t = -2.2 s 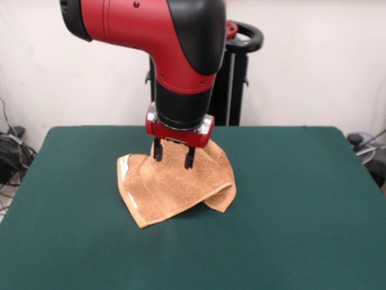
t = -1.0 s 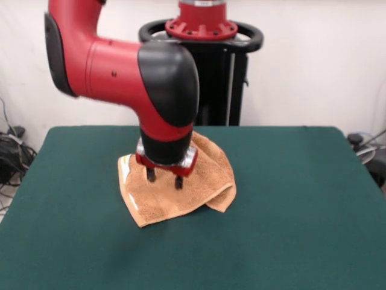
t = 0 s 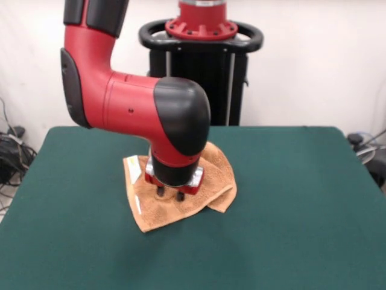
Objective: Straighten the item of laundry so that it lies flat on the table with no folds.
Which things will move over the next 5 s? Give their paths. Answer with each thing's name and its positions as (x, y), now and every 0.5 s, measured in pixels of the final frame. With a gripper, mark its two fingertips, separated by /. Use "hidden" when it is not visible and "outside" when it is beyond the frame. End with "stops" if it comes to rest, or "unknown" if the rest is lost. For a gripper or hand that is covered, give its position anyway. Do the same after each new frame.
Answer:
orange towel: (179, 182) (180, 183) (180, 183) (178, 185) (172, 189) (164, 197) (159, 204) (154, 211) (144, 225) (134, 233) (137, 233)
gripper: (180, 198)/(167, 195) (176, 198)/(175, 198) (175, 199)/(175, 199) (172, 202)/(171, 201) (162, 210)/(162, 210) (148, 228)/(148, 228) (142, 240)/(142, 240) (136, 249)/(136, 249) (115, 269)/(114, 269) (98, 281)/(98, 281) (102, 277)/(102, 277)

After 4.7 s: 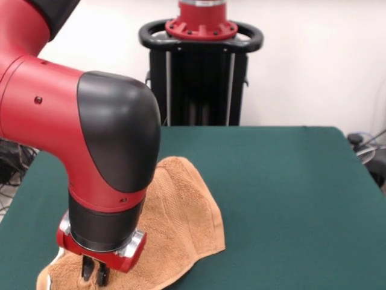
gripper: (98, 281)/(98, 281) (107, 275)/(98, 272) (117, 269)/(94, 261) (117, 258)/(93, 250) (107, 246)/(82, 237) (97, 219)/(70, 208) (100, 172)/(73, 161) (104, 152)/(77, 142) (102, 153)/(76, 143) (110, 163)/(84, 155) (120, 181)/(93, 173)

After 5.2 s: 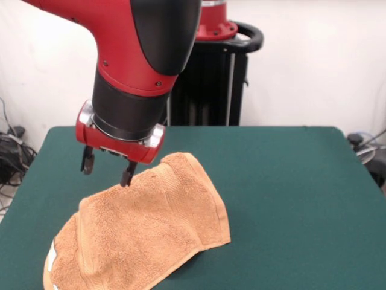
gripper: (122, 182)/(96, 174) (133, 186)/(107, 179) (140, 200)/(114, 193) (155, 212)/(129, 206) (175, 222)/(150, 217) (193, 231)/(169, 228) (203, 234)/(181, 230) (205, 239)/(184, 236) (204, 242)/(183, 239) (204, 243)/(182, 239) (197, 243)/(197, 243)

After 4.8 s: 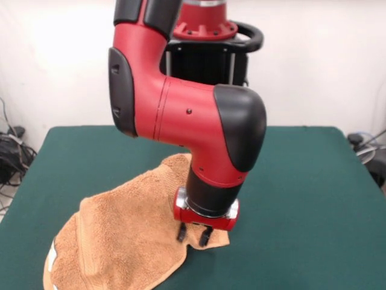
orange towel: (139, 231) (140, 231) (140, 231) (140, 231) (140, 231) (140, 231) (140, 232) (141, 232) (149, 236) (170, 243) (188, 248)
gripper: (202, 243)/(188, 241) (197, 243)/(197, 243) (197, 243)/(197, 243) (197, 244)/(197, 244) (197, 245)/(197, 245) (197, 245)/(197, 245) (198, 245)/(198, 245) (200, 246)/(200, 246) (209, 250)/(209, 250) (244, 259)/(244, 259) (275, 267)/(275, 267)

